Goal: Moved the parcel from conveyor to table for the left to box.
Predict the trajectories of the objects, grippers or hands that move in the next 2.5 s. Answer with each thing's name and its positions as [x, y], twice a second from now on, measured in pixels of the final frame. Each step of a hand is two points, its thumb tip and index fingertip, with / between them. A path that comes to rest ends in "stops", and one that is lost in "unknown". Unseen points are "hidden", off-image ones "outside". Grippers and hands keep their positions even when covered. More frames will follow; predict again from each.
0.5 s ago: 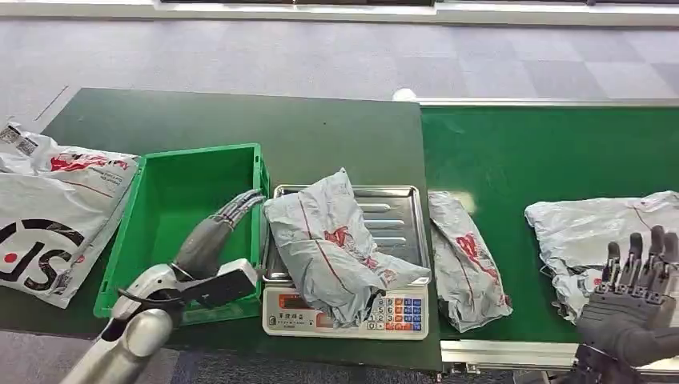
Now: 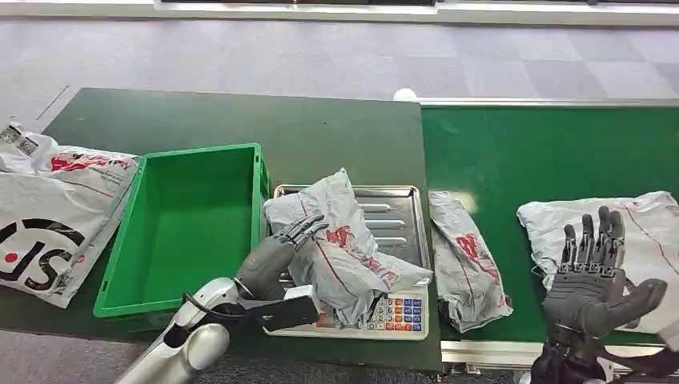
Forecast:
crumpled grey parcel with red print: [338, 250] [349, 244] [360, 238] [370, 232] [372, 229] [76, 104]
flat white parcel with red print: [606, 262] [600, 262] [594, 262] [589, 262] [581, 261] [568, 258]
left robot hand: [310, 261]/[327, 224] [326, 255]/[334, 221] [342, 248]/[342, 218] [358, 242]/[349, 215] [351, 236]/[342, 209] [83, 115]/[56, 90]
right robot hand: [661, 285]/[616, 212] [643, 274]/[601, 205] [626, 263]/[585, 197] [608, 251]/[570, 190] [608, 251]/[570, 189] [656, 272]/[615, 203]

